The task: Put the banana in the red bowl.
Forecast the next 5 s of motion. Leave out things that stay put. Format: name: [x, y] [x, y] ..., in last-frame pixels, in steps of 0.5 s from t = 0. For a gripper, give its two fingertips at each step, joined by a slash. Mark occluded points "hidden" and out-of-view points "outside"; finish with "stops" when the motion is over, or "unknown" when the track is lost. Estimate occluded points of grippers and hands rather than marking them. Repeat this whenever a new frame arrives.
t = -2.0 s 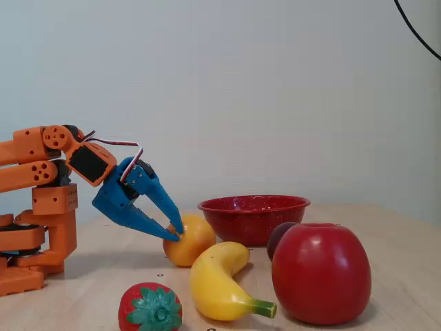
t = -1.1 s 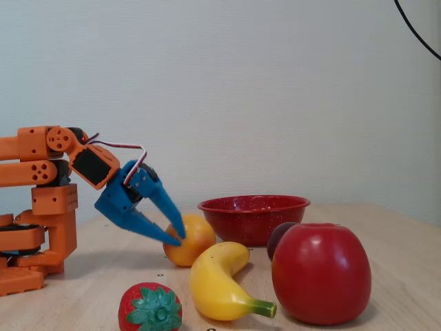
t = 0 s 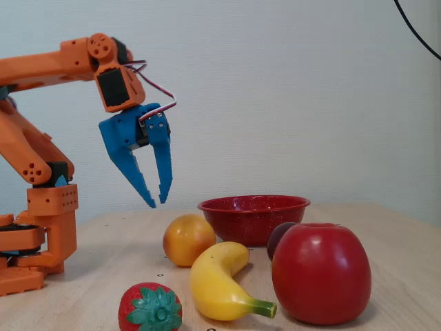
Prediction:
yellow banana: [223, 284] [223, 284] [223, 284] [223, 284] [223, 284] [224, 284] [228, 285] [231, 286] [237, 269] [244, 225] [251, 181]
blue gripper: [154, 206]/[163, 202] [156, 203]/[167, 202] [162, 227]/[223, 226] [167, 254]/[258, 241] [168, 281]/[277, 258] [175, 294]/[283, 260] [181, 293]/[267, 265] [187, 292]/[251, 270] [194, 277]/[244, 257] [202, 240]/[253, 216] [211, 203]/[261, 176]

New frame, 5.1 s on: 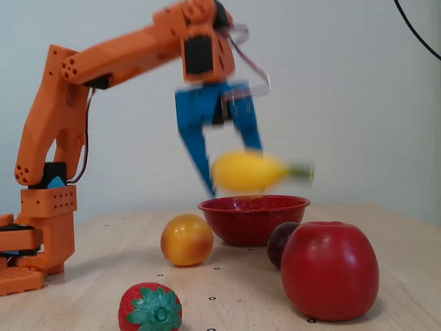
yellow banana: [253, 172] [260, 161] [267, 150] [255, 176] [247, 202] stops
blue gripper: [213, 196]/[263, 168] [228, 186]/[264, 159] [244, 176]/[266, 151] [238, 206]/[253, 177] [235, 191]/[252, 176] [235, 176]/[241, 171] [227, 186]/[233, 180] [211, 204]/[216, 197] [195, 222]/[198, 214] [182, 236]/[185, 229] [177, 241]/[181, 234]

